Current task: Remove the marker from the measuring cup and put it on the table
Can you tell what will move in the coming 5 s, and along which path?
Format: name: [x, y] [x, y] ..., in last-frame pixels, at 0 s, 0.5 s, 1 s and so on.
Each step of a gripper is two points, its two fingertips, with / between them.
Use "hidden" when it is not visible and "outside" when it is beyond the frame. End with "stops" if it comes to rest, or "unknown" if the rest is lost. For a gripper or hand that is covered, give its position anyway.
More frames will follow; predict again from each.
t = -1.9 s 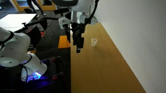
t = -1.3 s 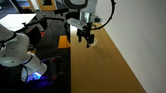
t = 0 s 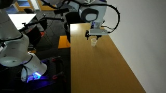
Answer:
gripper: [97, 39]/[88, 39] [96, 39]/[88, 40] [96, 41]/[89, 42] [97, 37]/[92, 40] [96, 35]/[92, 39] [94, 35]/[91, 39] [92, 36]/[89, 40] [91, 36]/[89, 40] [91, 37]/[89, 41] [91, 37]/[90, 41] [92, 37]/[92, 41]

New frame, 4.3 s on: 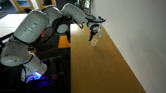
gripper: [90, 37]/[89, 41] [92, 37]/[91, 41] [93, 37]/[93, 41] [92, 37]/[93, 41] [92, 37]/[93, 41] [93, 38]/[93, 41] stops

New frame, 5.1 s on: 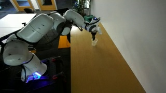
yellow marker: [94, 42] [94, 42] [94, 42] [94, 42] [94, 42] [94, 42] [94, 42] [94, 42] [94, 42] [95, 40] [95, 37]
gripper: [93, 38]/[93, 40] [93, 39]/[94, 41] [93, 39]/[94, 41] [93, 39]/[94, 41] [93, 39]/[94, 41] [93, 39]/[93, 41] [93, 40]/[94, 41] [92, 40]/[92, 41] [92, 40]/[93, 40] [93, 37]/[94, 38] [93, 34]/[93, 35]

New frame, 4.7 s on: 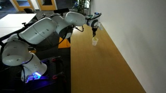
yellow marker: [95, 38] [95, 36] [94, 36] [93, 37] [92, 37] [91, 35] [92, 39] [93, 43] [93, 48] [92, 52] [91, 54]
gripper: [93, 36]/[94, 37] [93, 32]/[93, 33] [93, 32]/[93, 33] [93, 34]/[92, 35] [91, 36]/[91, 38] [91, 30]/[90, 32] [92, 37]/[91, 38] [92, 40]/[91, 41] [93, 44]/[92, 44] [93, 47]/[92, 47] [95, 47]/[91, 48]

